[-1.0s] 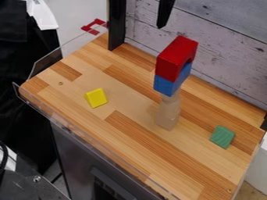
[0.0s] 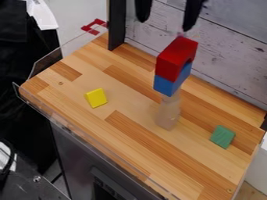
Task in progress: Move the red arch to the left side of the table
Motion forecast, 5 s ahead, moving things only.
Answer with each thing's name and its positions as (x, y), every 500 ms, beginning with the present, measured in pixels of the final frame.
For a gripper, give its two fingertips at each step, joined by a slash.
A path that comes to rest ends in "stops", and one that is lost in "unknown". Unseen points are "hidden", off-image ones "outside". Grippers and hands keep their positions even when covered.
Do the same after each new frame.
red arch block: (176, 58) (176, 58) (176, 59) (176, 59) (176, 55) (179, 8) (151, 21) (122, 33) (116, 53) (115, 72) (112, 76)
black robot gripper: (142, 22)/(186, 30) (148, 37)/(187, 46) (153, 53)/(188, 62) (157, 65)/(189, 74) (158, 63)/(188, 71) (162, 18)/(196, 18) (140, 31)/(168, 26) (117, 45)/(140, 35) (117, 64)/(135, 53) (117, 83)/(134, 72) (115, 86)/(131, 75)

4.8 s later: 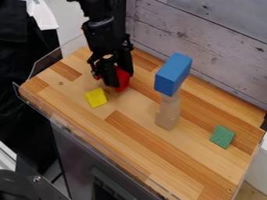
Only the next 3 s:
black robot gripper: (115, 87)/(131, 76) (115, 86)/(132, 73) (115, 84)/(133, 71) (110, 63)/(136, 53) (105, 38)/(141, 33) (109, 35)/(150, 36) (114, 37)/(156, 43)

